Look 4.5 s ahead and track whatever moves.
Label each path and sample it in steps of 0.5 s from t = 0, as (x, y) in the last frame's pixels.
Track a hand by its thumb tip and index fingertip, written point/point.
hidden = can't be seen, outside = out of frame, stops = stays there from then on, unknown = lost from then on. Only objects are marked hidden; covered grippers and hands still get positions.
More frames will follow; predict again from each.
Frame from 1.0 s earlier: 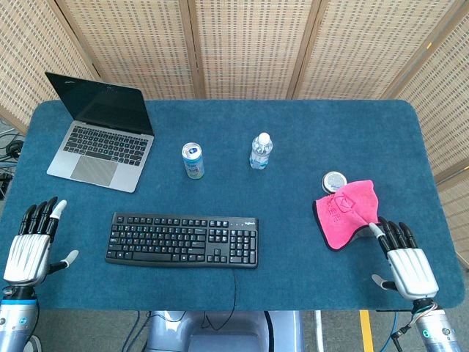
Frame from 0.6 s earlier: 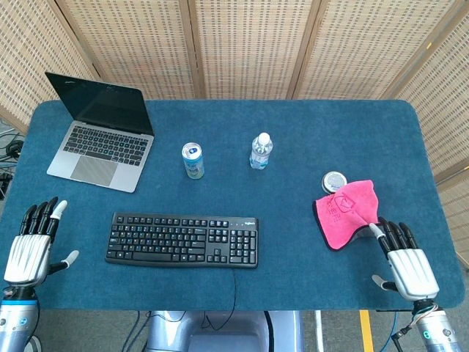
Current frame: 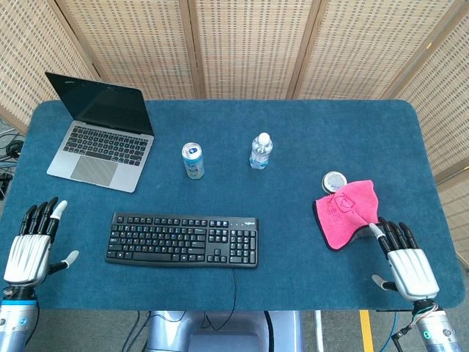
left robot hand: (76, 252)/(64, 202) (75, 251)/(65, 203) (80, 246)/(92, 213) (94, 259)/(111, 233) (101, 264)/(117, 241) (104, 264)/(119, 241) (105, 264)/(120, 241) (106, 264)/(122, 242) (107, 262)/(121, 237) (108, 259)/(118, 218)

